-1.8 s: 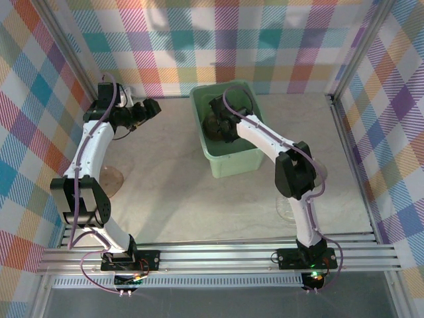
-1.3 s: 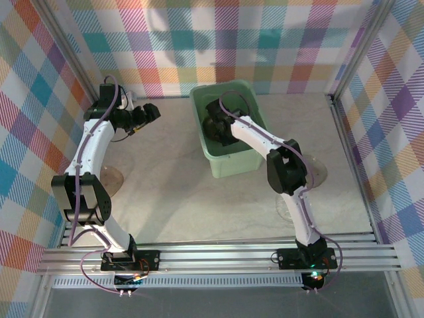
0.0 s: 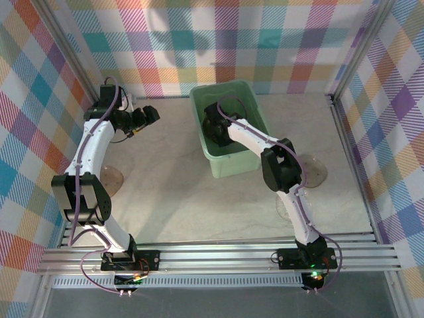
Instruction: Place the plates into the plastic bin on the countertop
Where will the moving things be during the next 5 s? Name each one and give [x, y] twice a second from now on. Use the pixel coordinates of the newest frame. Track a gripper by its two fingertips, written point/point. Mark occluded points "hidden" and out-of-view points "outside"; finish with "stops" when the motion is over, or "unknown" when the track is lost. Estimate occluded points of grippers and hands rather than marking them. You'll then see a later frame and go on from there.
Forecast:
robot's left gripper: [142, 128]/[157, 118] [142, 128]/[157, 118] [142, 129]/[157, 119] [143, 128]/[157, 118] [126, 132]/[142, 120] [112, 151]/[127, 138] [110, 165]/[124, 153] [114, 175]/[127, 165] [118, 175]/[126, 169] [122, 173]/[124, 171] [125, 170]/[125, 170]
robot's right gripper: [224, 134]/[224, 136] [221, 126]/[225, 140] [222, 125]/[229, 145] [226, 122]/[235, 141] [224, 96]/[240, 113] [215, 81]/[236, 89] [211, 86]/[232, 88] [213, 89]/[233, 90] [214, 90]/[234, 92] [214, 92]/[234, 94] [213, 93]/[232, 95]

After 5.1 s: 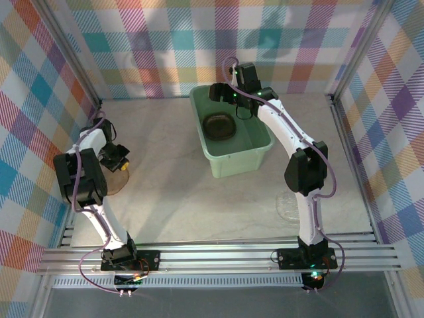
translucent pinkish-brown plate: [112, 178] [125, 144] [144, 112] [152, 104] [159, 96] [160, 95] [161, 95] [163, 97] [171, 92] [201, 82] [219, 103]
robot's left gripper: [125, 167]/[125, 167] [134, 131]/[134, 131] [147, 100]/[147, 100] [158, 84]/[158, 83] [159, 82]/[159, 82] [159, 80]/[160, 80] [160, 80]/[160, 79] [158, 87]/[161, 71] [145, 81]/[153, 64] [131, 86]/[142, 72] [144, 112]/[155, 101]
robot's right gripper: [213, 93]/[232, 95] [202, 96]/[219, 96] [169, 121]/[182, 110] [168, 108]/[181, 96] [169, 102]/[179, 95] [170, 95]/[177, 91] [173, 93]/[174, 93] [176, 97]/[176, 96] [184, 93]/[185, 92] [222, 87]/[223, 87] [239, 111]/[239, 112]

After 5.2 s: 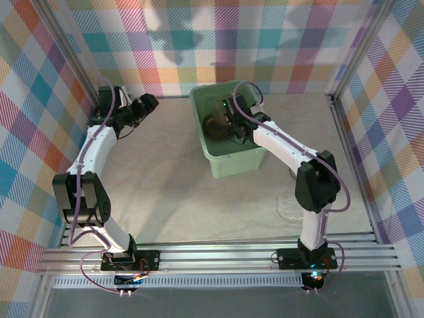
translucent pinkish-brown plate: [227, 111] [220, 122] [218, 124] stops
robot's left gripper: [145, 114]/[156, 103] [146, 119]/[157, 108] [146, 121]/[157, 110] [145, 120]/[156, 109] [147, 121]/[158, 109] [149, 121]/[161, 109] [150, 121]/[162, 110] [151, 122]/[163, 111] [159, 125]/[171, 115] [170, 150]/[181, 141] [174, 164]/[186, 157]
robot's right gripper: [237, 119]/[237, 119] [232, 123]/[232, 123] [227, 128]/[227, 128] [224, 130]/[225, 130] [223, 124]/[226, 133] [222, 119]/[228, 135] [223, 120]/[230, 137] [225, 118]/[235, 137] [224, 106]/[240, 121] [230, 88]/[253, 97] [270, 116]/[294, 126]

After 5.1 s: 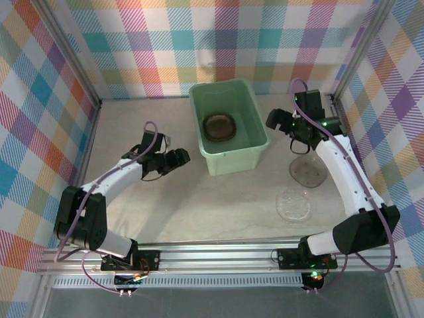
clear plate: [293, 205] [293, 205] [293, 205] [293, 205] [293, 205] [294, 205] [295, 205] [294, 206] [291, 207] [288, 208] [277, 201]
robot's left gripper: [176, 166]/[188, 159] [198, 186]/[210, 185] [241, 195]/[252, 198] [257, 202]/[268, 206] [265, 204]/[277, 208] [272, 203]/[284, 206] [274, 202]/[283, 203] [274, 201]/[279, 202] [275, 201]/[277, 202] [273, 200]/[273, 200] [264, 190]/[264, 190]
robot's right gripper: [272, 121]/[295, 131] [274, 143]/[297, 152] [278, 144]/[301, 153] [281, 150]/[304, 158] [281, 154]/[305, 162] [283, 155]/[307, 164] [283, 158]/[306, 166] [281, 160]/[304, 168] [280, 160]/[302, 169] [279, 158]/[302, 167] [274, 151]/[295, 160]

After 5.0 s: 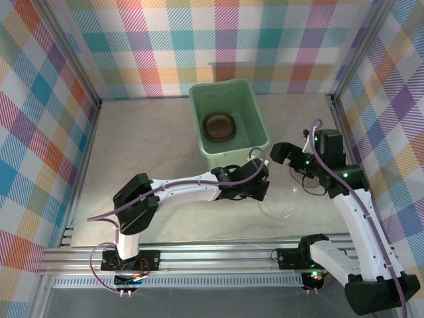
clear plate: [277, 201] [265, 179] [254, 157] [243, 135] [241, 127] [242, 125] [235, 115] [228, 104] [217, 104] [220, 104] [218, 111]
robot's left gripper: [264, 189]/[264, 189] [249, 171]/[250, 171] [225, 132]/[225, 132] [221, 121]/[221, 121] [223, 120]/[224, 120] [223, 118]/[224, 118] [193, 102]/[211, 99] [159, 103]/[177, 94] [149, 101]/[167, 92] [140, 106]/[158, 95] [140, 111]/[158, 101]
robot's right gripper: [274, 151]/[295, 160] [271, 126]/[291, 132] [271, 124]/[287, 127] [263, 128]/[272, 130] [263, 128]/[267, 130] [262, 128]/[262, 128] [256, 123]/[256, 123] [247, 111]/[247, 111] [227, 111]/[227, 111] [228, 116]/[228, 116] [226, 121]/[226, 121]

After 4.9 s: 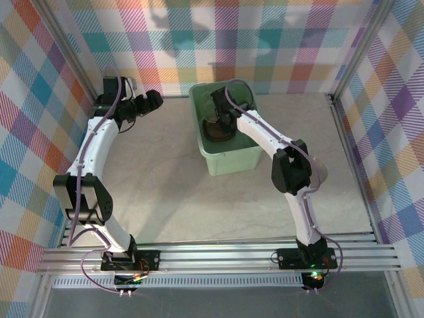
clear plate: [217, 110] [218, 116] [218, 122] [219, 124] stops
robot's left gripper: [140, 111]/[158, 100] [139, 114]/[157, 104] [139, 115]/[157, 105] [139, 118]/[157, 107] [141, 119]/[158, 108] [145, 118]/[162, 107] [146, 118]/[163, 107] [148, 116]/[164, 105] [148, 114]/[164, 104] [169, 110]/[186, 104] [168, 109]/[186, 103]
robot's right gripper: [226, 120]/[226, 120] [225, 125]/[225, 125] [226, 134]/[226, 134] [225, 134]/[225, 134] [226, 132]/[226, 132] [226, 136]/[226, 136] [224, 131]/[226, 140] [224, 123]/[231, 143] [216, 113]/[229, 132] [247, 106]/[264, 119] [302, 147]/[316, 163]

